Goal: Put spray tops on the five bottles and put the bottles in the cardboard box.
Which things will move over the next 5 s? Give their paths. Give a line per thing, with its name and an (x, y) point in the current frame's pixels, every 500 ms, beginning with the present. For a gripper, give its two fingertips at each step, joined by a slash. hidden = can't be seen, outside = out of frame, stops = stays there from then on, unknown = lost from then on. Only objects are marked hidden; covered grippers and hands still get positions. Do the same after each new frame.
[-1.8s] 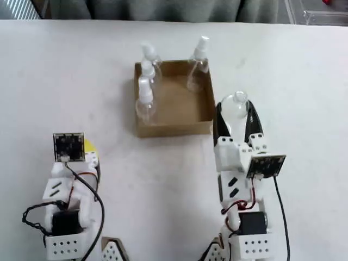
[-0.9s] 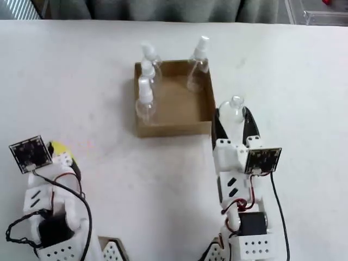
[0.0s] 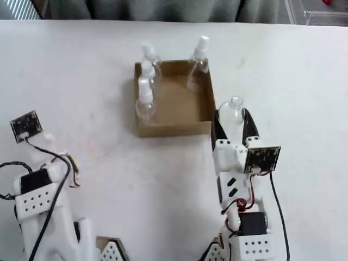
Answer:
clear plastic bottle: (231, 116) (231, 116) (231, 116) (231, 117) (230, 117) (230, 118) (230, 118) (230, 118) (230, 118) (219, 119) (206, 120)
left gripper: (41, 150)/(45, 148) (42, 155)/(48, 154) (43, 158)/(53, 159) (43, 161)/(58, 164) (46, 150)/(62, 145) (50, 144)/(68, 130) (56, 143)/(76, 120) (59, 141)/(76, 120) (60, 139)/(70, 128) (51, 128)/(61, 120) (39, 114)/(51, 108)
right gripper: (216, 109)/(244, 108) (216, 109)/(244, 108) (216, 110)/(244, 108) (216, 111)/(244, 109) (216, 111)/(243, 110) (215, 112)/(243, 111) (215, 112)/(243, 111) (215, 112)/(243, 111) (215, 112)/(243, 111) (204, 115)/(232, 111) (190, 118)/(217, 112)

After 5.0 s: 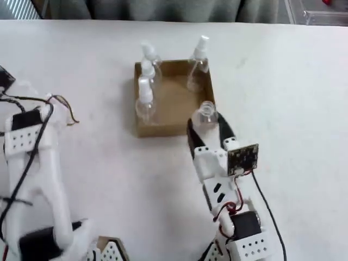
clear plastic bottle: (206, 120) (152, 135) (135, 150) (132, 150) (140, 139) (147, 133) stops
white spray top: hidden (42, 77) (49, 46) (52, 43) (100, 40) (114, 58) (109, 58) (119, 60) (126, 76) (130, 96) (138, 107)
left gripper: (39, 114)/(51, 108) (35, 79)/(52, 70) (38, 45)/(64, 39) (39, 44)/(69, 37) (88, 38)/(114, 37) (101, 52)/(125, 52) (96, 53)/(122, 52) (107, 57)/(131, 55) (116, 74)/(136, 73) (120, 96)/(140, 96) (130, 107)/(150, 109)
right gripper: (190, 118)/(217, 112) (136, 140)/(160, 119) (120, 158)/(140, 133) (113, 156)/(133, 134) (125, 144)/(145, 124) (133, 135)/(154, 118) stops

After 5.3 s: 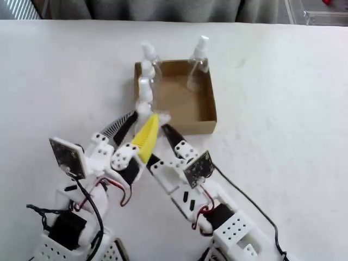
clear plastic bottle: (148, 133) (149, 133) (162, 126) (176, 119) (184, 114) (189, 102) (198, 85) (205, 77) (207, 78) (204, 80) (204, 83)
white spray top: (144, 110) (149, 114) (165, 109) (181, 101) (192, 96) (198, 85) (208, 67) (215, 58) (215, 57) (210, 59) (210, 61)
left gripper: (135, 110)/(156, 113) (124, 107)/(157, 114) (115, 117)/(149, 124) (108, 127)/(129, 131) (90, 133)/(94, 134) (66, 137)/(70, 137) (63, 140)/(67, 139) (70, 147)/(74, 146) (79, 154)/(83, 154) (81, 157)/(85, 157) (81, 157)/(85, 157)
right gripper: (134, 136)/(156, 120) (134, 136)/(156, 120) (147, 128)/(171, 114) (162, 118)/(187, 107) (170, 111)/(196, 103) (174, 98)/(202, 92) (184, 79)/(212, 74) (192, 68)/(218, 66) (195, 67)/(219, 66) (192, 70)/(215, 68) (191, 73)/(214, 71)

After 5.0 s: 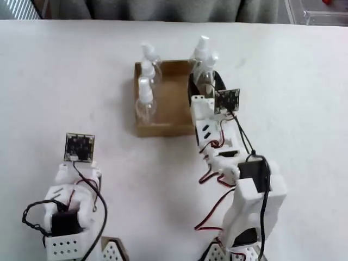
clear plastic bottle: (204, 83) (203, 85) (203, 87) (203, 88) (199, 89) (196, 89) (198, 91) (199, 101) stops
white spray top: (210, 61) (208, 64) (205, 66) (204, 67) (201, 67) (198, 68) (201, 72) (200, 87) (199, 82) stops
right gripper: (191, 73)/(214, 71) (190, 75)/(213, 72) (190, 76)/(213, 73) (189, 77)/(213, 73) (186, 79)/(210, 74) (183, 81)/(208, 75) (185, 82)/(211, 76) (184, 84)/(217, 78) (184, 84)/(217, 78) (184, 84)/(217, 77) (184, 81)/(219, 74)

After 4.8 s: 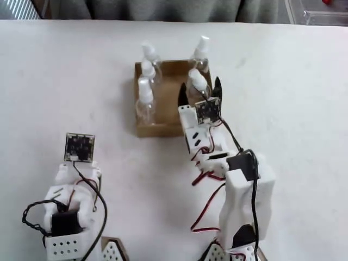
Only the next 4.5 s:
left gripper: (81, 157)/(85, 157) (81, 157)/(85, 157) (81, 157)/(85, 157) (81, 157)/(85, 157) (81, 157)/(85, 157) (81, 157)/(85, 157) (84, 168)/(89, 168) (86, 174)/(90, 174) stops
right gripper: (183, 83)/(217, 76) (185, 78)/(221, 71) (192, 76)/(233, 67) (208, 96)/(234, 91) (225, 116)/(234, 115) (222, 148)/(229, 148) (220, 174)/(226, 174) (220, 179)/(226, 179) stops

